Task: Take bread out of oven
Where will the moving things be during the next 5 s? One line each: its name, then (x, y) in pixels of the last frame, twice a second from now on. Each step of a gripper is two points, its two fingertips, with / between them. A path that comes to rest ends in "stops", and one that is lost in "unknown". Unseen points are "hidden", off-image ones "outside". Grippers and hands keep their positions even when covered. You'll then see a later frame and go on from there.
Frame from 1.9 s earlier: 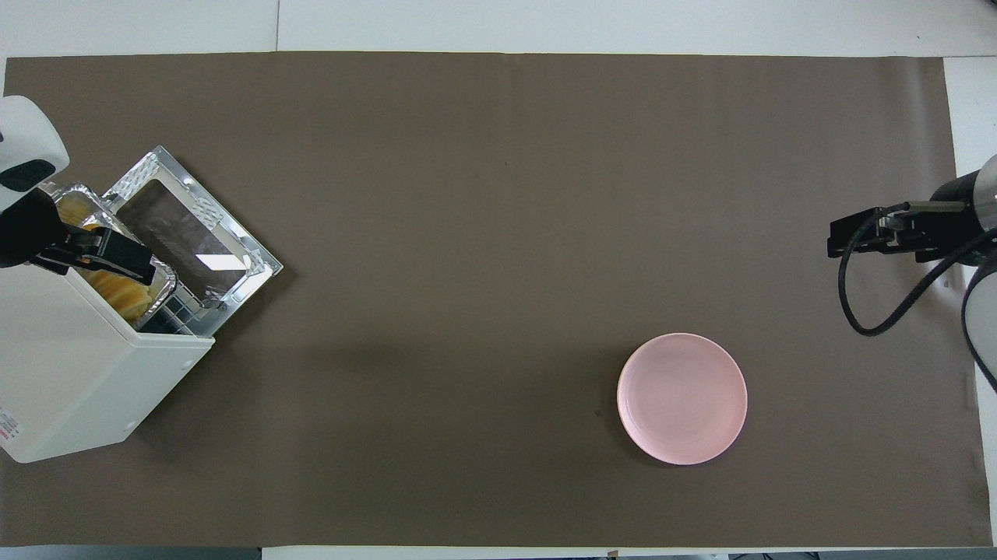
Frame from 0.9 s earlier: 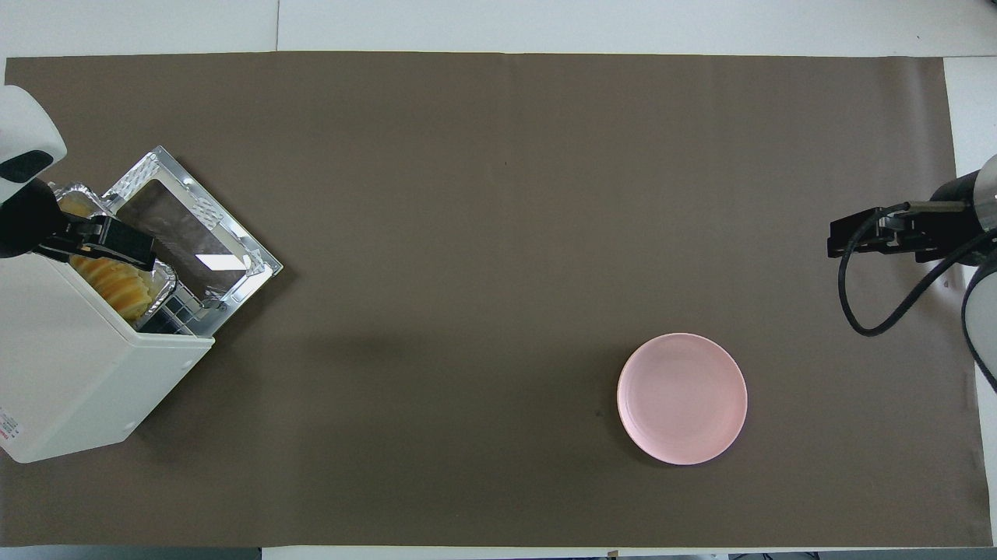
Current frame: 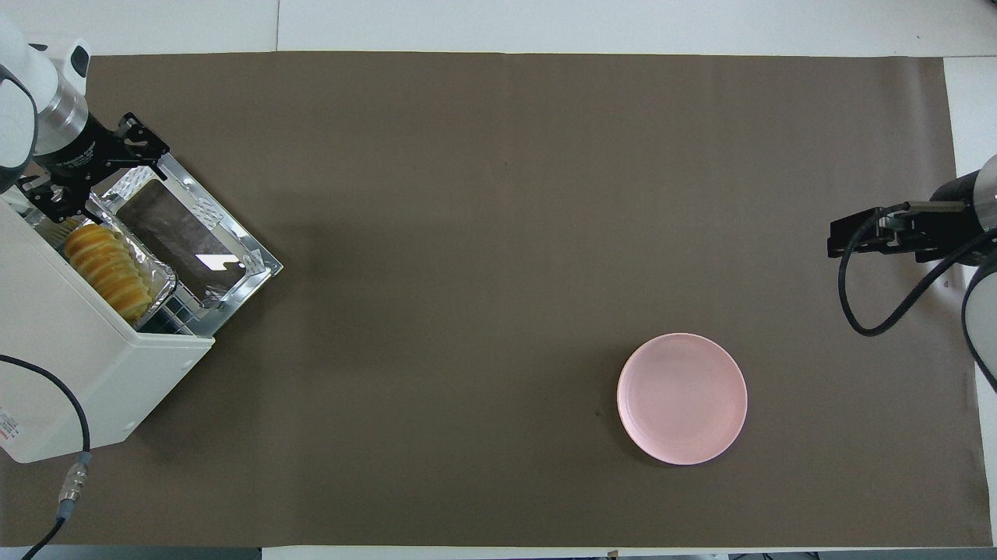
aluminium foil tray: (101, 260) (101, 260) (101, 260) (109, 264) (122, 260) (161, 237) (298, 255) (436, 277) (469, 273) (488, 278) (493, 281)
golden ridged bread loaf: (109, 271) (109, 271) (109, 271) (114, 274) (126, 265) (166, 237) (300, 255) (436, 277) hidden (492, 282) (495, 283)
robot's left gripper: (153, 173)/(94, 214) (156, 186)/(103, 228) (167, 192)/(120, 235) (170, 205)/(133, 240) (144, 224)/(138, 230) (177, 193)/(176, 194) (342, 179)/(341, 179) (474, 238)/(473, 239) (506, 255)/(505, 255) (524, 259)/(523, 259) (538, 277)/(537, 277)
robot's right gripper: (916, 252)/(833, 247) (916, 252)/(833, 247) (916, 252)/(833, 247) (916, 252)/(833, 247) (916, 252)/(833, 247) (916, 252)/(833, 247) (916, 252)/(833, 247) (916, 252)/(833, 247) (916, 252)/(833, 247) (902, 238)/(822, 235) (887, 236)/(810, 230)

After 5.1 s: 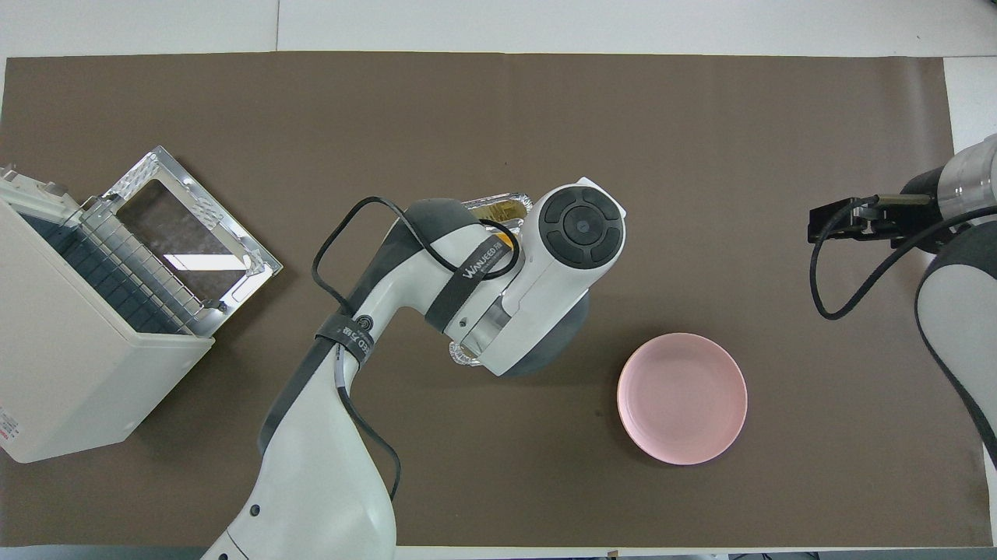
aluminium foil tray: (494, 282) (503, 305) (514, 318) (516, 319) (516, 319) (516, 319) (516, 319) (524, 317) (574, 271) (653, 233) (687, 230)
golden ridged bread loaf: (495, 283) (504, 308) (516, 321) (517, 322) (517, 322) (517, 322) (517, 322) (526, 321) (574, 277) (649, 240) (680, 238)
robot's left gripper: (541, 282)/(540, 282) (542, 302)/(541, 302) (553, 308)/(548, 308) (564, 266)/(513, 271) (401, 180)/(330, 189) (163, 202)/(84, 200) (127, 245)/(47, 254) (146, 282)/(65, 290) (133, 280)/(51, 286) (145, 276)/(63, 277) (141, 274)/(58, 275)
robot's right gripper: (884, 235)/(808, 230) (856, 243)/(786, 237) (850, 252)/(781, 247) (846, 249)/(777, 245) (719, 262)/(654, 270) (621, 279)/(563, 284) (592, 300)/(540, 304) (573, 308)/(560, 308) (593, 272)/(592, 272) (714, 219)/(713, 219) (714, 229)/(713, 229)

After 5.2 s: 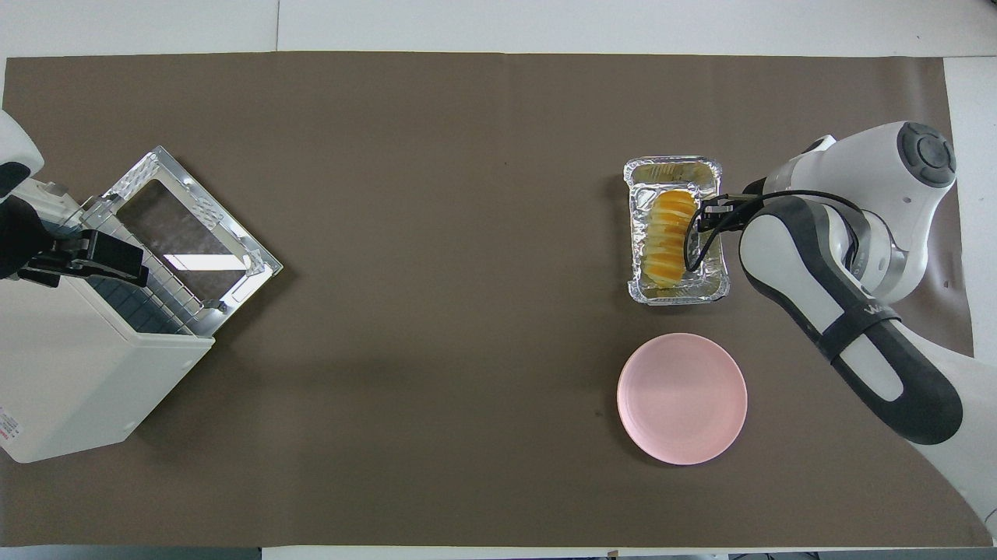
golden ridged bread loaf: (670, 238) (670, 238) (670, 238) (670, 238) (664, 238) (683, 250) (678, 370) (683, 384) stops
robot's right gripper: (711, 226)/(697, 225) (704, 216)/(653, 211) (697, 229)/(647, 221) (683, 235)/(653, 231) (671, 232)/(664, 231) (693, 263)/(685, 262) (687, 370)/(678, 371) (693, 384)/(685, 384) (697, 384)/(686, 384) (738, 349)/(680, 350) (850, 273)/(771, 276)

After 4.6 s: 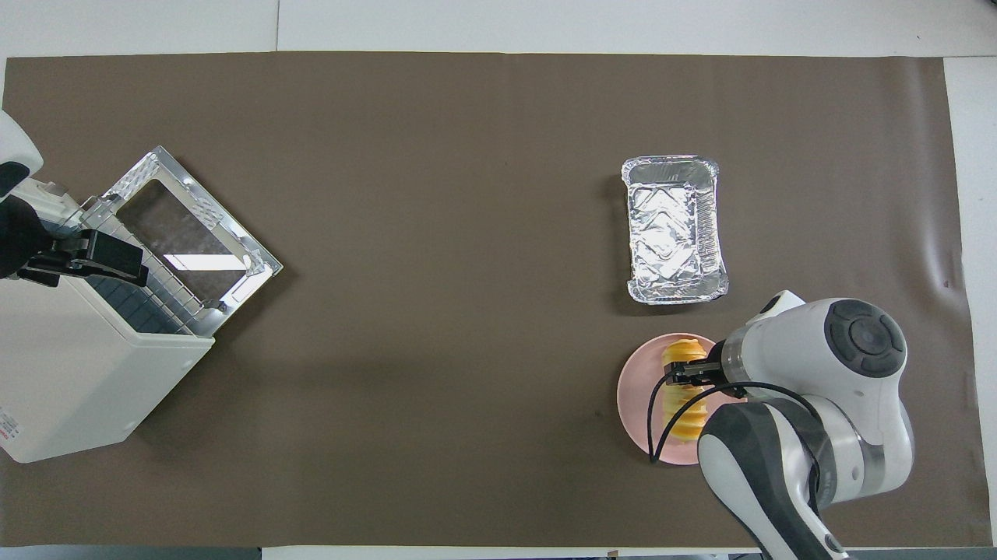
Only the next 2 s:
robot's right gripper: (747, 336)/(686, 337) (864, 266)/(784, 269) (911, 247)/(829, 247) (912, 257)/(829, 257) (910, 272)/(828, 272)

